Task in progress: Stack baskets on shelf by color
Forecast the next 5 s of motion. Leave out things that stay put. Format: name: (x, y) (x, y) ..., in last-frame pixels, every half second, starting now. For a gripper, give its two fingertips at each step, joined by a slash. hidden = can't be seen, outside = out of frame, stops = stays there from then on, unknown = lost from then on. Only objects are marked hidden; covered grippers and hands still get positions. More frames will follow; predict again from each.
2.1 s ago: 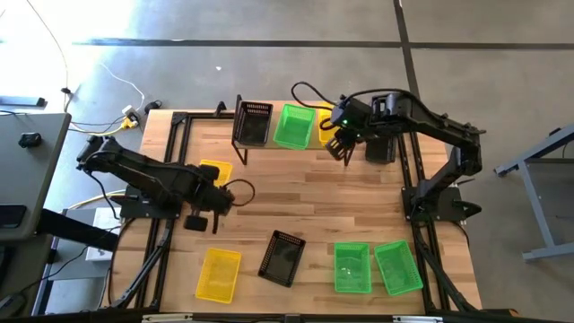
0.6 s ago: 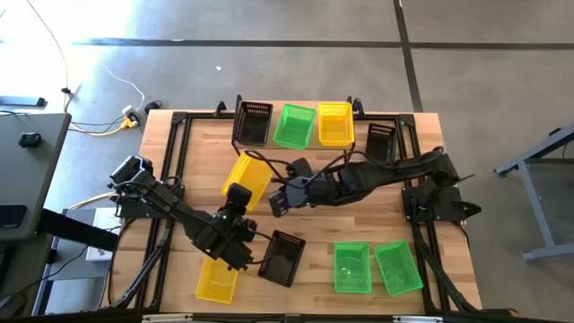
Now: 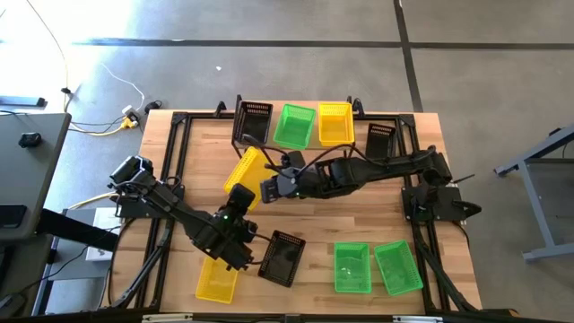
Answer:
yellow plastic basket: (250, 178) (251, 176) (253, 174) (257, 175) (263, 174) (273, 171) (289, 170) (308, 149) (327, 127) (340, 113) (339, 117)
robot's left gripper: (245, 200)/(245, 200) (246, 198)/(246, 198) (248, 194)/(248, 194) (250, 193)/(249, 194) (250, 193)/(246, 200) (251, 190)/(248, 198) (254, 191)/(252, 200) (255, 181)/(253, 192) (254, 160)/(253, 170) (251, 149)/(251, 160) (251, 147)/(251, 158)
robot's right gripper: (266, 182)/(272, 181) (273, 181)/(279, 180) (271, 178)/(277, 179) (275, 174)/(276, 174) (279, 169)/(279, 169) (288, 166)/(288, 166) (303, 161)/(303, 161) (335, 125)/(335, 125) (352, 101)/(352, 101) (353, 111)/(353, 111) (350, 113)/(350, 113)

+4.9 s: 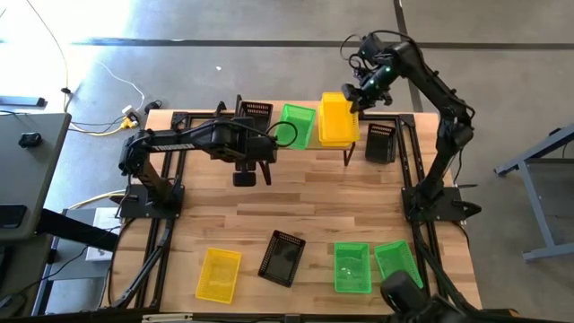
robot's right gripper: (351, 113)/(351, 113) (352, 114)/(352, 114) (352, 112)/(352, 112) (351, 112)/(353, 112) (350, 107)/(354, 108) (359, 100)/(364, 99) (350, 89)/(352, 85) (347, 93)/(348, 88) (343, 99)/(344, 93) stops

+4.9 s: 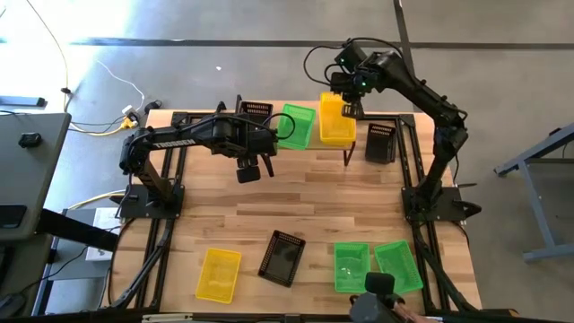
robot's left gripper: (249, 144)/(251, 154) (249, 144)/(251, 155) (249, 144)/(251, 155) (249, 146)/(251, 156) (249, 146)/(251, 156) (249, 146)/(251, 156) (249, 146)/(251, 156) (243, 146)/(246, 156) (231, 162)/(233, 172) (230, 182)/(230, 193) (230, 185)/(230, 195)
robot's right gripper: (344, 96)/(344, 94) (344, 97)/(344, 97) (348, 92)/(348, 92) (346, 101)/(346, 101) (346, 102)/(346, 102) (345, 101)/(345, 96) (342, 111)/(343, 106) (343, 128)/(344, 121) (342, 171)/(344, 165) (341, 230)/(344, 223) (352, 267)/(354, 260)

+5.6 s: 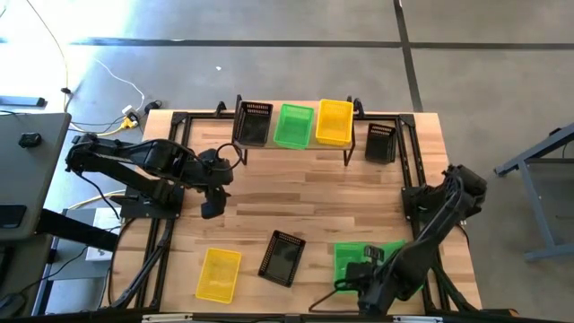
green plastic basket: (352, 267) (352, 267) (352, 266) (353, 264) (341, 252) (323, 225) (305, 178) (291, 126) (299, 111) (299, 116) (299, 116)
robot's left gripper: (229, 185)/(230, 195) (229, 185)/(230, 195) (229, 185)/(230, 195) (229, 185)/(230, 195) (229, 185)/(230, 195) (229, 185)/(231, 195) (229, 181)/(232, 191) (229, 173)/(233, 181) (228, 167)/(234, 174) stops
robot's right gripper: (358, 291)/(359, 282) (353, 297)/(354, 289) (357, 295)/(358, 287) (356, 290)/(356, 289) (340, 282)/(340, 282) (320, 250)/(320, 250) (296, 208)/(296, 208) (294, 152)/(294, 152) (301, 136)/(301, 136) stops

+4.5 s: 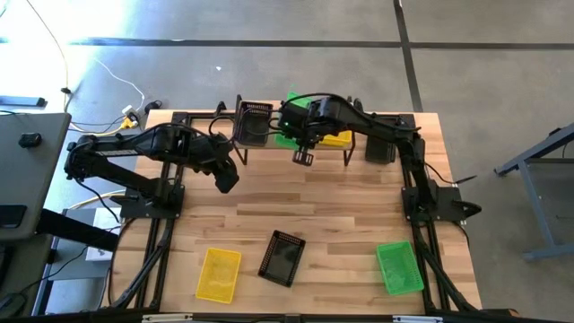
robot's left gripper: (228, 165)/(234, 172) (228, 164)/(234, 171) (228, 164)/(234, 171) (228, 164)/(234, 172) (229, 169)/(234, 177) (240, 202)/(240, 213) (252, 242)/(248, 254) (267, 261)/(263, 272) (271, 273)/(266, 283) (270, 274)/(265, 284) (269, 277)/(268, 278)

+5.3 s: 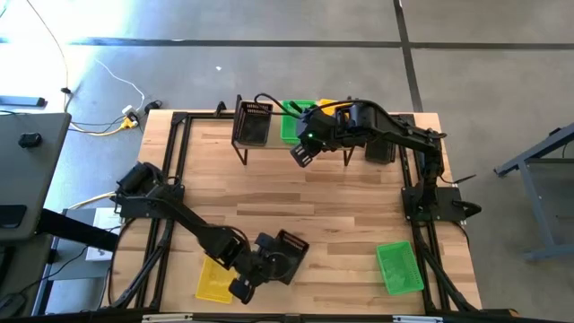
black plastic basket: (284, 257) (280, 218) (266, 166) (253, 123) (251, 115) (252, 115) stops
robot's left gripper: (267, 272)/(267, 273) (264, 241)/(264, 241) (253, 184)/(253, 184) (241, 143)/(241, 143) (240, 133)/(240, 133) (244, 136)/(244, 136) (246, 132)/(246, 133) (246, 129)/(246, 135) (240, 119)/(242, 130) (224, 153)/(228, 162) (210, 188)/(215, 196)
robot's right gripper: (305, 143)/(311, 138) (308, 136)/(314, 132) (311, 132)/(317, 128) (311, 129)/(317, 125) (311, 130)/(317, 125) (312, 130)/(318, 125) (312, 130)/(318, 125) (312, 130)/(318, 124) (314, 130)/(319, 124) (310, 142)/(315, 136) (306, 171)/(311, 166)

